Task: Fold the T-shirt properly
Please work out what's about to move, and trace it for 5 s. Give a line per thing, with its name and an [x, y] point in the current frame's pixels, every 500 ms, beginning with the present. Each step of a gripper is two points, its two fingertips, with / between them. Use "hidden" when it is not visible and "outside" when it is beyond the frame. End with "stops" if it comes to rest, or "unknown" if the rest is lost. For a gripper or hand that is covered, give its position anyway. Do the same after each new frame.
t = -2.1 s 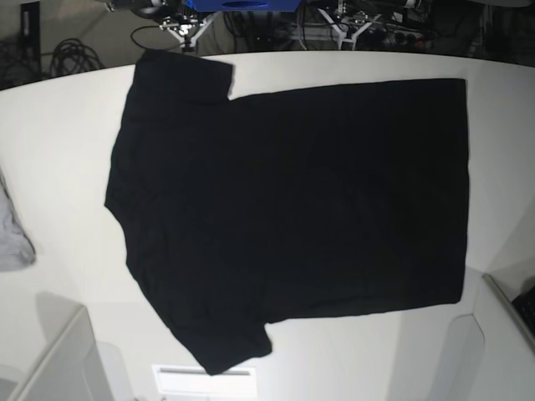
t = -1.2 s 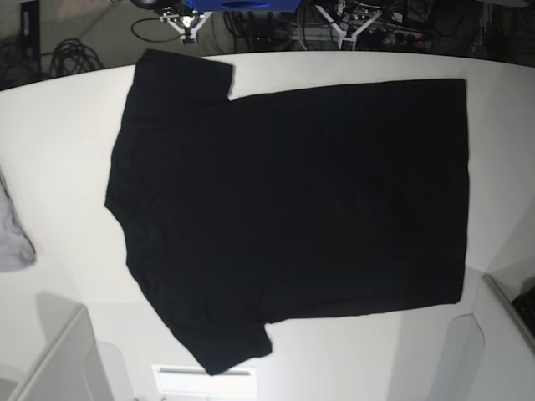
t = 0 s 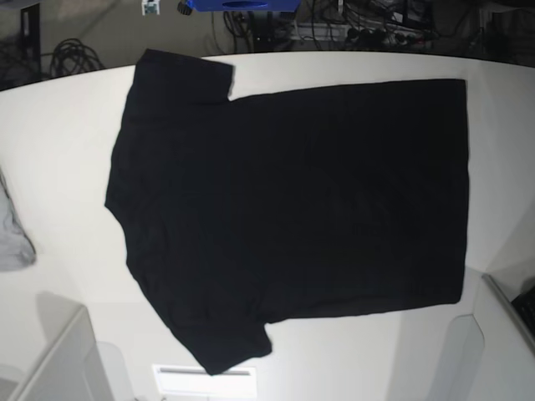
black T-shirt: [283, 206] [283, 206] [283, 206] [283, 206] [283, 206] [283, 206] [283, 206] [283, 206] [283, 206] [283, 203] [282, 189]
robot's left gripper: outside outside [428, 8]/[427, 8] [444, 40]/[444, 40] [486, 62]/[463, 66] [500, 72]/[481, 78] [496, 85]/[479, 92] [476, 90]/[459, 97] [462, 101]/[455, 104] [456, 96]/[456, 97] [462, 88]/[461, 88]
robot's right gripper: outside [115, 6]/[115, 5] [87, 61]/[86, 61] [106, 107]/[101, 105] [116, 126]/[94, 116] [123, 109]/[104, 98] [149, 104]/[128, 96] [142, 100]/[141, 100] [142, 100]/[141, 100] [136, 99]/[136, 99] [128, 82]/[128, 81]

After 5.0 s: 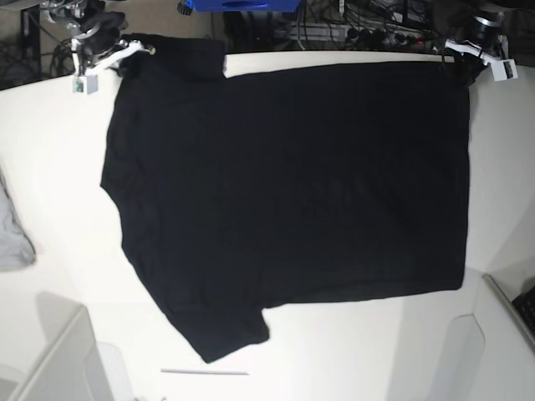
black T-shirt: [282, 189] [283, 185] [284, 193] [285, 203] [286, 213] [286, 219] [285, 223] stops
robot's left gripper: [462, 88]/[461, 88] [470, 102]/[469, 102] [458, 120]/[457, 120] [459, 140]/[459, 141] [458, 144]/[457, 144] [464, 153]/[463, 154] [470, 165]/[469, 165] [464, 183]/[463, 184] [463, 186]/[462, 186] [465, 191]/[464, 192] [485, 183]/[462, 196]
robot's right gripper: [128, 82]/[128, 81] [124, 115]/[123, 115] [126, 150]/[126, 150] [122, 174]/[121, 174] [130, 192]/[129, 192] [144, 211]/[143, 211] [147, 222]/[147, 222] [149, 233]/[148, 233] [150, 235]/[149, 235] [150, 239]/[150, 239] [150, 238]/[130, 229]

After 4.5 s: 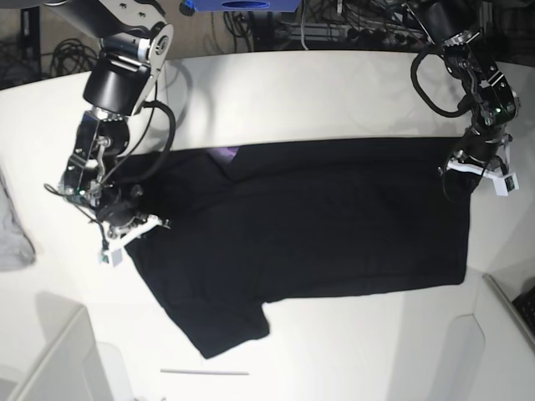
black T-shirt: [284, 226] [284, 226] [284, 226] [284, 226] [284, 226] [284, 226] [283, 223] [282, 219] [282, 204] [282, 176] [281, 162]
robot's left gripper: [465, 191]/[464, 192] [485, 183]/[462, 196] [512, 139]/[485, 159] [487, 129]/[461, 147] [472, 147]/[458, 156] [463, 151]/[456, 156] [459, 152]/[458, 152] [466, 146]/[465, 146] [484, 141]/[483, 141] [476, 104]/[474, 104] [473, 90]/[472, 90]
robot's right gripper: [150, 239]/[150, 239] [150, 238]/[130, 229] [109, 210]/[92, 194] [114, 166]/[102, 149] [108, 170]/[96, 153] [121, 158]/[111, 140] [120, 180]/[112, 162] [105, 180]/[105, 179] [89, 161]/[88, 161] [91, 129]/[90, 128] [91, 106]/[91, 105]

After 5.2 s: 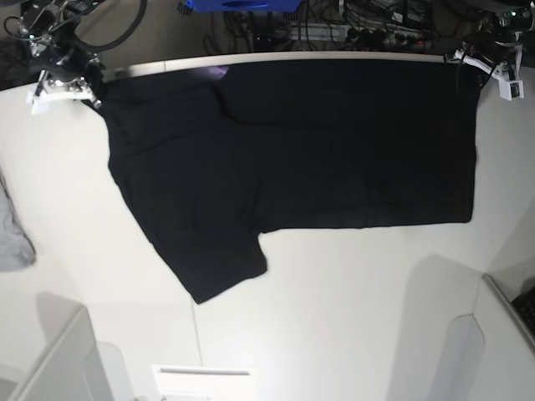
robot's left gripper: [473, 85]/[472, 86] [473, 82]/[471, 82] [488, 79]/[462, 84] outside/[518, 106] [528, 151]/[501, 158] [503, 174]/[503, 174] [514, 172]/[496, 175] [515, 177]/[496, 181] [507, 189]/[489, 193] [487, 221]/[459, 227] [476, 216]/[451, 221]
robot's right gripper: [92, 102]/[91, 102] [92, 100]/[92, 100] [96, 106]/[84, 85] [75, 149]/[63, 128] [113, 226]/[96, 208] [131, 254]/[111, 239] [153, 272]/[131, 261] [184, 266]/[160, 258] [165, 259]/[164, 259] stops

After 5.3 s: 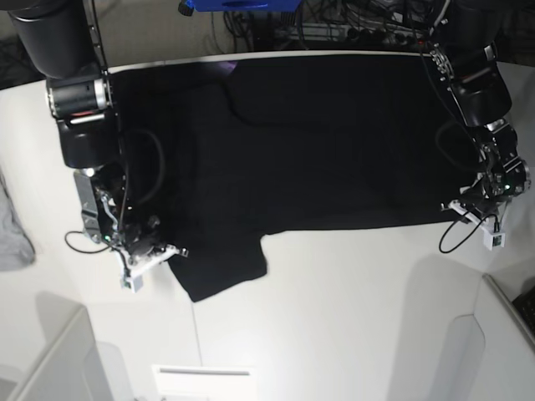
black T-shirt: [283, 155] [284, 154] [285, 154] [287, 153] [289, 149] [289, 140] [287, 128] [286, 117] [288, 114] [289, 110] [290, 107]
robot's left gripper: [462, 220]/[461, 220] [464, 219]/[463, 219] [467, 228]/[466, 228] [470, 221]/[469, 221] [472, 213]/[470, 213] [470, 197]/[468, 197] [476, 177]/[475, 177] [478, 153]/[477, 153] [480, 140]/[478, 140] [479, 136]/[478, 136] [477, 120]/[476, 120]
robot's right gripper: [167, 259]/[167, 259] [171, 259]/[170, 259] [165, 266]/[165, 266] [159, 258]/[158, 258] [144, 249]/[144, 249] [125, 234]/[124, 234] [130, 218]/[130, 218] [126, 191]/[125, 191] [121, 160]/[120, 160] [118, 140]/[117, 140] [115, 119]/[114, 119]

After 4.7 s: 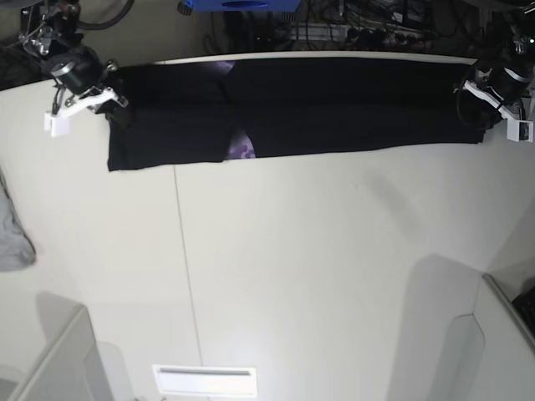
black T-shirt: [289, 109] [290, 105] [291, 104] [291, 104] [291, 104] [292, 136] [290, 147] [290, 147] [290, 147] [301, 143] [308, 140]
robot's left gripper: [478, 129]/[477, 129] [474, 112]/[473, 112] [471, 104]/[470, 104] [490, 105]/[456, 100] [446, 98]/[446, 98] [448, 129]/[447, 129] [462, 157]/[462, 157] [505, 138]/[482, 141] [475, 137]/[443, 140] [448, 142]/[445, 143] [477, 137]/[474, 137]
robot's right gripper: [121, 130]/[120, 129] [117, 114]/[117, 114] [118, 111]/[117, 111] [128, 121]/[114, 115] [133, 128]/[133, 128] [129, 160]/[129, 160] [127, 183]/[127, 183] [160, 178]/[160, 178] [172, 175]/[172, 175] [170, 169]/[170, 169] [171, 166]/[171, 166]

